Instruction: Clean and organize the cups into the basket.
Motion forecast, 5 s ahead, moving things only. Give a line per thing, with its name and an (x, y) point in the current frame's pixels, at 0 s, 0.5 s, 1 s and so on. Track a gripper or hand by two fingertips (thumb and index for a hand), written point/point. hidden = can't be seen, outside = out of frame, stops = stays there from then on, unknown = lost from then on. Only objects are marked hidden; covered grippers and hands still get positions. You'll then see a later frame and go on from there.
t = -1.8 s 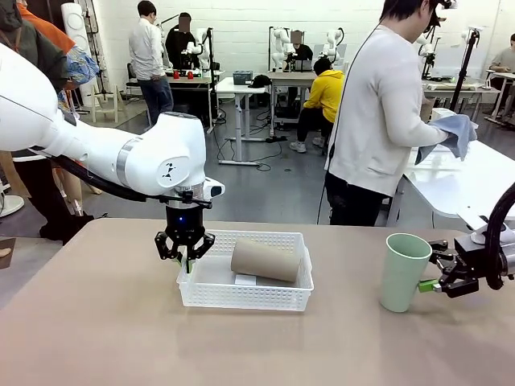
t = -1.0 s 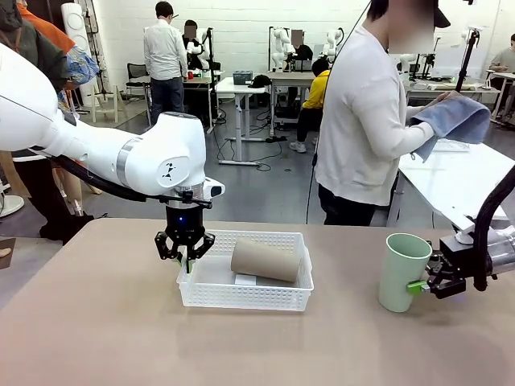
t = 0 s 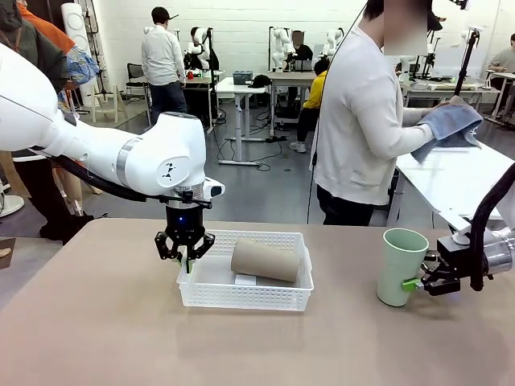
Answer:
light green cup: (402, 267) (444, 174) (468, 116) (445, 113) (412, 122) (365, 150) (318, 178) (299, 190) (298, 191) (273, 218) (262, 233)
blue cloth: (447, 129) (439, 135) (430, 133) (437, 134) (442, 133) (446, 128) (450, 123) (448, 129) (443, 143) (439, 151) (435, 151)
hand on the left: (443, 104)/(454, 102) (442, 108)/(451, 108) (439, 111)/(448, 113) outside outside outside (436, 102)/(444, 106) (442, 107)/(451, 111) (451, 116)/(463, 119) outside outside
hand on the right: (443, 122)/(453, 121) (442, 123)/(452, 123) (437, 126)/(447, 127) outside outside outside (451, 106)/(459, 106) (448, 114)/(456, 114) (443, 126)/(450, 128) (441, 129)/(447, 131) (439, 131)/(446, 133)
robot's right gripper: (388, 264)/(402, 285) (433, 177)/(449, 196) (449, 121)/(466, 137) (449, 126)/(466, 142) (374, 124)/(386, 138) (318, 167)/(329, 179) (302, 187)/(313, 201) (303, 189)/(312, 204) (303, 193)/(311, 207) (282, 218)/(282, 232) (269, 234)/(271, 247)

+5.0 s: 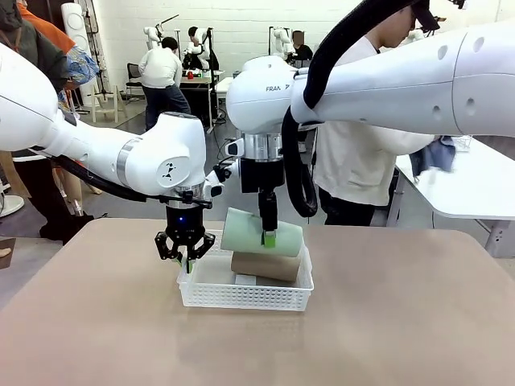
light green cup: (262, 233) (261, 240) (263, 237) (266, 243) (267, 253) (268, 268) (267, 281) stops
brown cup: hidden hidden hidden hidden hidden hidden hidden hidden hidden (457, 111) (449, 129)
blue cloth: (435, 151) (433, 151) (434, 152) (438, 149) (435, 154) (432, 156) (432, 152) (436, 141) (441, 131) (457, 151) (469, 173)
hand on the left: outside outside outside outside outside outside outside (429, 120)/(439, 117) outside (446, 106)/(454, 118) (442, 119)/(446, 133)
hand on the right: (439, 131)/(446, 133) outside outside outside outside outside outside (438, 126)/(445, 131) (441, 123)/(450, 126) (461, 140)/(467, 149) (458, 154)/(460, 165)
robot's right gripper: (269, 234)/(271, 247) (270, 240)/(270, 254) (273, 235)/(271, 252) (274, 244)/(271, 263) (276, 254)/(273, 272) (277, 258)/(275, 276) (277, 248)/(274, 268) (322, 181)/(316, 203) (401, 208)/(405, 236) (437, 240)/(443, 269) (439, 247)/(449, 274)

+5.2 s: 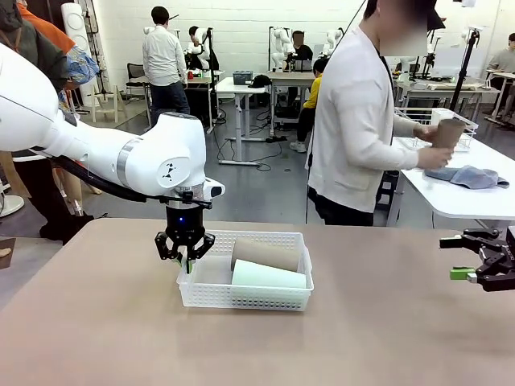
brown cup: (445, 142) (389, 236) (392, 253) (395, 271) (397, 278) (397, 278) (397, 278) (394, 278) (394, 275) (405, 220) (414, 194)
blue cloth: (468, 177) (468, 177) (468, 177) (468, 177) (461, 166) (448, 148) (443, 138) (451, 172) (451, 179) stops
hand on the left: (437, 130)/(441, 139) (433, 159)/(449, 158) (430, 161)/(443, 161) (426, 163)/(438, 164) (425, 144)/(434, 146) (425, 111)/(432, 115) (451, 105)/(460, 100) outside outside (440, 138)/(447, 138) outside
hand on the right: (449, 150)/(450, 159) (376, 241)/(377, 259) (401, 223)/(404, 235) (425, 204)/(430, 211) (447, 173)/(452, 178) (467, 132)/(472, 138) (501, 114)/(508, 121) (464, 163)/(467, 174) (441, 175)/(441, 189) (482, 164)/(485, 173) outside
robot's right gripper: (440, 245)/(449, 273) (441, 244)/(450, 272) (440, 244)/(450, 272) (440, 244)/(449, 273) (420, 267)/(431, 298) (406, 279)/(417, 308) (391, 280)/(403, 308) (371, 277)/(383, 303) (369, 275)/(381, 300) (380, 220)/(396, 242) (387, 192)/(405, 213)

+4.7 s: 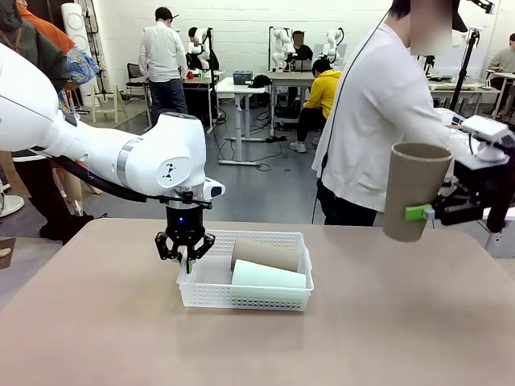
brown cup: (414, 192) (413, 195) (355, 168) (291, 176) (273, 203) (275, 218) (277, 235) (275, 243) (272, 246) stops
blue cloth: (449, 177) (451, 177) (455, 178) (457, 170) (455, 167) (453, 170) stops
hand on the left: outside outside (484, 190)/(492, 192) (467, 163)/(478, 163) (454, 152)/(467, 151) (447, 161)/(460, 161) (433, 161)/(444, 159) (426, 160)/(437, 158) (422, 160)/(433, 158) stops
hand on the right: outside (462, 159)/(469, 165) (460, 174)/(462, 181) (452, 159)/(453, 166) (444, 146)/(446, 154) (451, 162)/(452, 172) (458, 183)/(467, 194) (459, 191)/(472, 202) (462, 193)/(476, 203) stops
robot's right gripper: (387, 194)/(405, 214) (386, 198)/(403, 218) (347, 172)/(356, 190) (287, 189)/(286, 199) (275, 215)/(273, 226) (279, 227)/(280, 239) (280, 247)/(283, 261) (277, 249)/(280, 263) (277, 244)/(280, 260) (286, 215)/(290, 233) (354, 199)/(366, 224)

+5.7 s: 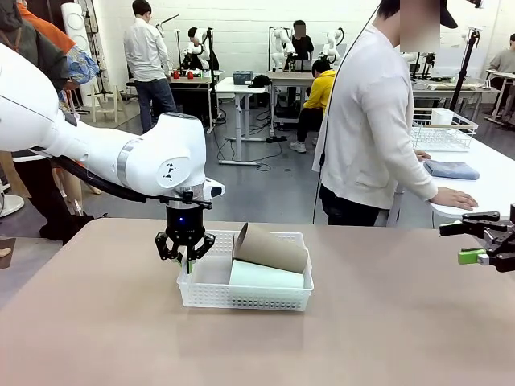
light green cup: (266, 281) (266, 281) (266, 281) (266, 281) (266, 281) (266, 281) (266, 281) (261, 280) (187, 284) (143, 286) (132, 286)
brown cup: (266, 255) (266, 255) (266, 255) (266, 255) (266, 255) (266, 255) (266, 255) (263, 254) (200, 254) (162, 254) (150, 255)
brown cup: (271, 249) (271, 249) (271, 249) (271, 249) (271, 249) (271, 249) (271, 249) (267, 247) (198, 251) (157, 253) (145, 253)
white plastic basket: (245, 271) (245, 271) (245, 271) (245, 271) (245, 271) (245, 271) (245, 271) (241, 270) (171, 271) (130, 273) (117, 274)
robot's left gripper: (188, 270)/(186, 270) (188, 270)/(186, 270) (188, 270)/(186, 270) (188, 270)/(186, 270) (188, 270)/(186, 270) (188, 270)/(186, 270) (188, 270)/(186, 270) (188, 270)/(185, 270) (114, 262)/(112, 262) (54, 273)/(51, 273) (53, 269)/(43, 268)
robot's right gripper: (440, 232)/(458, 257) (437, 228)/(455, 253) (437, 228)/(455, 253) (437, 228)/(455, 253) (482, 229)/outside outside outside outside stops

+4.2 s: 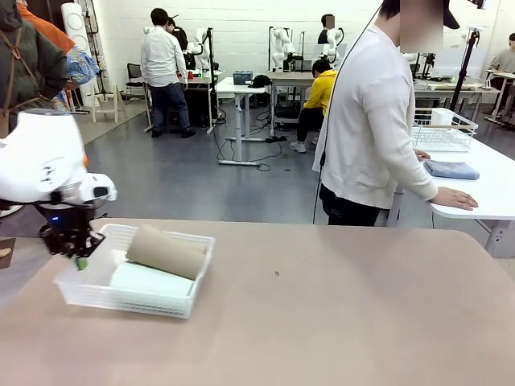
light green cup: (150, 285) (139, 286) (127, 286) stops
brown cup: (170, 254) (157, 254) (145, 255) stops
brown cup: (165, 253) (153, 253) (140, 253) stops
white plastic basket: (137, 272) (125, 273) (113, 275) stops
robot's left gripper: (82, 267)/(79, 267) (50, 273)/(46, 272) (57, 270)/(39, 268) (62, 270)/(28, 267) (61, 254)/(20, 251) (45, 233)/outside (48, 237)/(2, 232) (48, 228)/(12, 226) outside outside outside

